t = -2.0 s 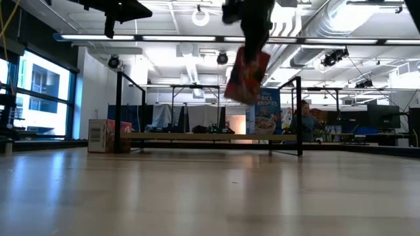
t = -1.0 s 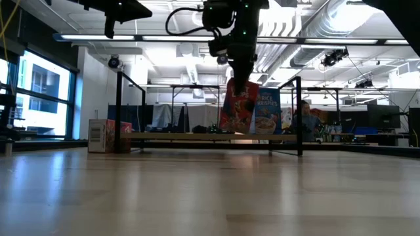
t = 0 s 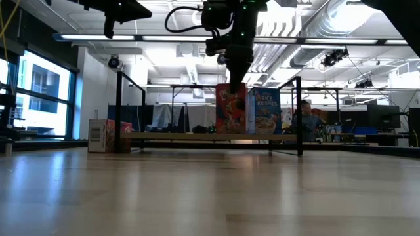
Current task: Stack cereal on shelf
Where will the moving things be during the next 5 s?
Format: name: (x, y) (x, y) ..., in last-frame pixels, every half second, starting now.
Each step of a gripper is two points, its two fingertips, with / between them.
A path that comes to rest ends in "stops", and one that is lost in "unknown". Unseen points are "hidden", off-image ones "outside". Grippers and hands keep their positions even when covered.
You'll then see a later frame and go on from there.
robot's right gripper: (232, 93)/(233, 93) (229, 80)/(229, 79) (242, 43)/(242, 48) (247, 53)/(247, 53) (241, 99)/(241, 99) (230, 107)/(230, 107) (233, 114)/(233, 114) (233, 118)/(233, 118) (233, 118)/(233, 118) (228, 117)/(228, 117) (229, 118)/(229, 118)

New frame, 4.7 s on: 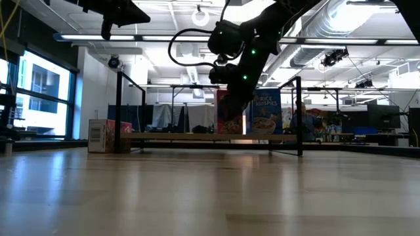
robot's left gripper: (150, 20)/(150, 20) (151, 21)/(151, 21) (151, 21)/(151, 21) (153, 25)/(153, 25) (156, 29)/(156, 29) (156, 29)/(156, 29) (156, 29)/(156, 29) (156, 29)/(156, 29) (154, 25)/(154, 25) (145, 27)/(145, 27) (108, 51)/(108, 51)
robot's right gripper: (229, 118)/(229, 118) (228, 118)/(228, 118) (224, 116)/(224, 116) (220, 112)/(220, 112) (226, 119)/(226, 119) (225, 120)/(225, 120) (224, 120)/(224, 120) (226, 120)/(226, 120) (228, 120)/(228, 120) (254, 86)/(254, 86) (257, 75)/(257, 75)

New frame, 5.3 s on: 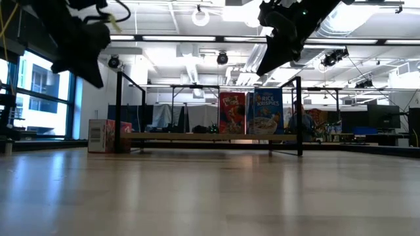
red Froot Loops cereal box: (110, 136) (110, 136) (110, 136) (90, 136) (80, 135) (79, 135) (110, 135) (164, 136) stops
robot's left gripper: (102, 87)/(102, 87) (106, 107)/(106, 107) (107, 118)/(107, 118) (92, 122)/(92, 122) (59, 118)/(59, 118) (67, 115)/(67, 115) (95, 111)/(95, 111) (145, 96)/(145, 96) (120, 67)/(120, 67) (109, 109)/(109, 109) (121, 148)/(121, 148)
robot's right gripper: (257, 75)/(257, 75) (257, 75)/(257, 75) (256, 74)/(256, 74) (256, 74)/(256, 74) (256, 74)/(256, 74) (256, 74)/(256, 74) (251, 70)/(251, 70) (245, 55)/(245, 55) (236, 129)/(236, 129) (230, 138)/(230, 138) (216, 130)/(216, 130)

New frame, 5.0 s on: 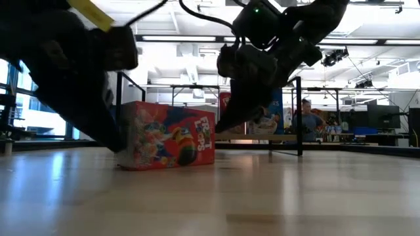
red Froot Loops cereal box: (165, 136) (167, 128) (168, 119) (178, 113) (191, 114) (194, 117) stops
robot's left gripper: (121, 148)/(121, 148) (126, 167)/(126, 167) (121, 176)/(121, 176) (125, 177)/(125, 177) (158, 166)/(158, 166) (136, 151)/(136, 151) (143, 75)/(143, 75) (141, 69)/(141, 69) stops
robot's right gripper: (216, 130)/(216, 130) (204, 101)/(204, 101) (195, 75)/(195, 75) (188, 59)/(188, 59) (187, 68)/(187, 68) (195, 52)/(195, 52) outside (181, 15)/(200, 45) (182, 51)/(208, 72) (181, 78)/(208, 94) (184, 93)/(207, 106)

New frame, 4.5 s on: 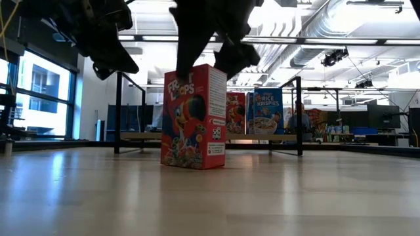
red Froot Loops cereal box: (194, 117) (194, 117) (235, 114) (267, 100) (253, 69) (238, 94) (235, 110) stops
robot's left gripper: (138, 70)/(138, 70) (139, 71)/(139, 71) (140, 71)/(140, 71) (143, 73)/(143, 73) (145, 73)/(145, 73) (148, 71)/(148, 71) (148, 72)/(148, 72) (148, 72)/(148, 72) (148, 72)/(148, 72) (147, 72)/(147, 72) (153, 55)/(153, 55)
robot's right gripper: (181, 78)/(208, 94) (184, 93)/(207, 106) (199, 97)/(208, 103) (272, 86)/(271, 91) (252, 52)/(253, 57) (237, 87)/(235, 88) (234, 101)/(234, 100) (234, 102)/(234, 101) (239, 99)/(238, 97) (245, 68)/(246, 73) (266, 29)/(271, 46)

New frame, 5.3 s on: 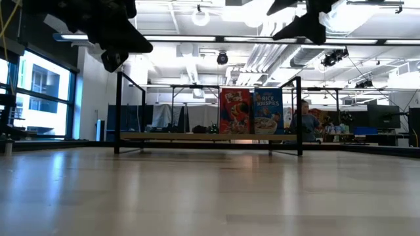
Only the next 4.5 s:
robot's left gripper: (152, 49)/(152, 49) (153, 48)/(153, 48) (153, 48)/(153, 48) (154, 49)/(154, 49) (154, 52)/(154, 52) (154, 52)/(154, 52) (154, 54)/(154, 54) (157, 40)/(157, 40) outside outside
robot's right gripper: (266, 16)/(272, 38) (259, 3)/(262, 28) outside/(306, 1) outside outside outside outside outside (233, 21)/(234, 25) (210, 81)/(211, 82)

